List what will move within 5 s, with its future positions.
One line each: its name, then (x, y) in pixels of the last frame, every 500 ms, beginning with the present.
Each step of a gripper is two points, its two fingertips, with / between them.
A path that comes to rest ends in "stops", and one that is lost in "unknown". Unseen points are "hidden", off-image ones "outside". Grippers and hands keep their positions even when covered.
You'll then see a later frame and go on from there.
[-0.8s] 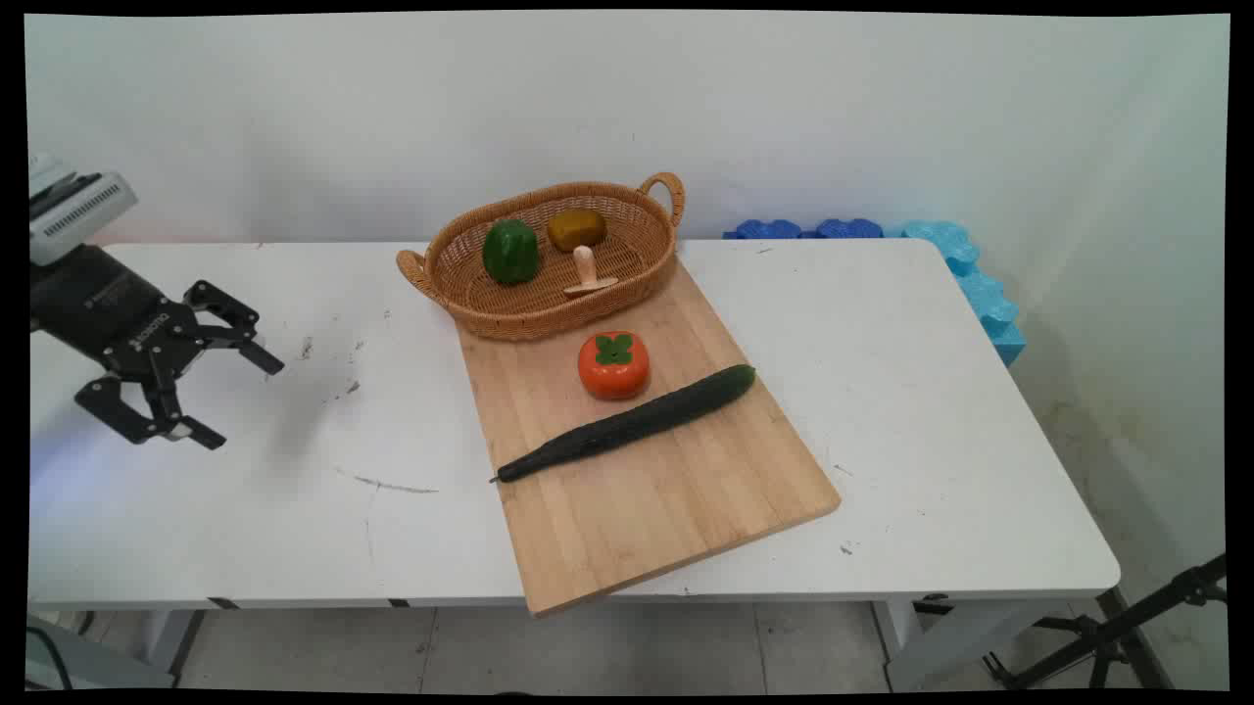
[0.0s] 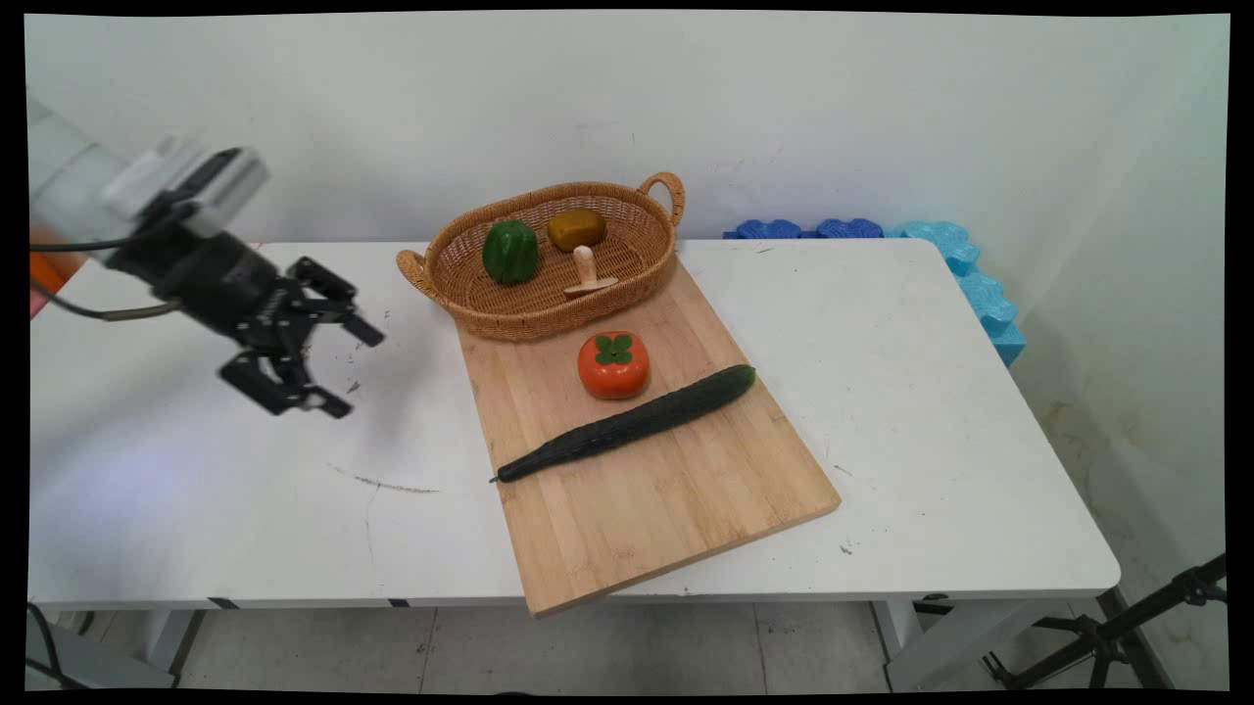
dark green cucumber: (631, 423) (631, 423) (631, 423) (631, 423) (631, 423) (630, 422) (632, 420) (633, 407) (611, 348) (590, 288) (565, 240)
black two-finger gripper: (378, 339)/(347, 411) (441, 358)/(427, 419) (504, 378)/(507, 427) (563, 397)/(583, 436) (573, 413)/(601, 456) (580, 423)/(600, 455) (586, 428)/(600, 450) (587, 413)/(601, 435) (565, 354)/(579, 375) (543, 294)/(557, 316) (519, 247)/(533, 267)

